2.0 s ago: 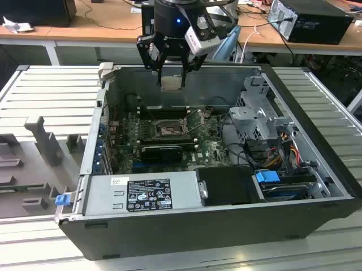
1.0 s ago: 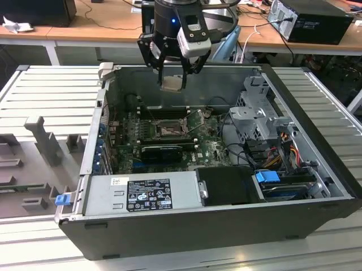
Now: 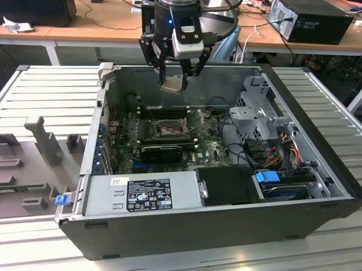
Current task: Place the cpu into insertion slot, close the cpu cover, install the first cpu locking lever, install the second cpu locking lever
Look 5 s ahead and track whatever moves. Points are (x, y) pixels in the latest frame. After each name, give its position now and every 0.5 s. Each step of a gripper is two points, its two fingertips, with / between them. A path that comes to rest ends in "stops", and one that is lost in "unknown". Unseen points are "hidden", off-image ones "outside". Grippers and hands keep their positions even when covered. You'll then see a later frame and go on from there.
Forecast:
silver CPU chip: (172, 85) (173, 85) (173, 86) (173, 86) (173, 88) (174, 89) (174, 90) (174, 91) stops
gripper: (183, 90)/(164, 85) (183, 90)/(164, 85) (183, 91)/(165, 85) (183, 92)/(165, 85) (183, 93)/(166, 86) (183, 94)/(167, 87) (183, 96)/(167, 88) (182, 98)/(168, 89) stops

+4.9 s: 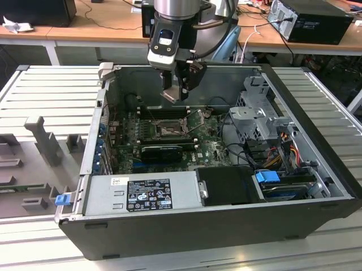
silver CPU chip: (174, 94) (174, 95) (174, 95) (174, 96) (174, 97) (174, 98) (174, 100) (174, 101) stops
gripper: (182, 101)/(168, 91) (182, 102)/(168, 92) (182, 102)/(168, 93) (182, 103)/(169, 94) (181, 104)/(169, 95) (181, 105)/(169, 95) (181, 106)/(169, 96) (181, 108)/(169, 98) (181, 109)/(169, 99) stops

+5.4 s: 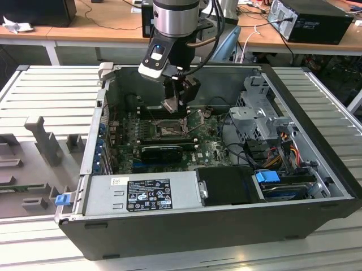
silver CPU chip: (174, 104) (174, 104) (174, 105) (174, 105) (174, 106) (175, 108) (175, 109) (175, 111) (176, 113) (176, 116) (175, 120)
gripper: (180, 112)/(170, 101) (180, 112)/(170, 101) (180, 113)/(171, 101) (179, 113)/(171, 102) (178, 116)/(171, 104) (177, 117)/(172, 105) (177, 118)/(173, 106) (176, 119)/(174, 107) (176, 122)/(175, 109) (176, 124)/(175, 112) (176, 128)/(175, 116)

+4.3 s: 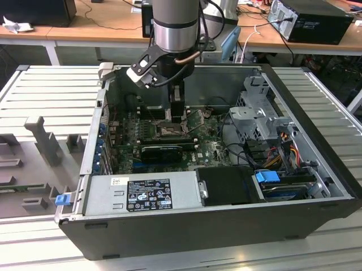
silver CPU chip: (176, 115) (176, 118) (175, 121) (174, 122) (173, 123) (171, 124) (171, 126) stops
gripper: (176, 123)/(175, 111) (176, 127)/(175, 114) (175, 129)/(174, 117) (175, 130)/(174, 118) (173, 130)/(172, 118) (172, 132)/(171, 120) (171, 134)/(170, 122) stops

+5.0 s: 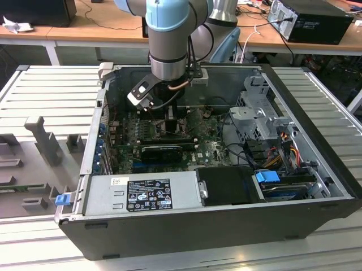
gripper: (170, 136)/(170, 124) (171, 137)/(170, 123) (171, 134)/(170, 122) (170, 131)/(170, 125) (170, 128)/(170, 128) stops

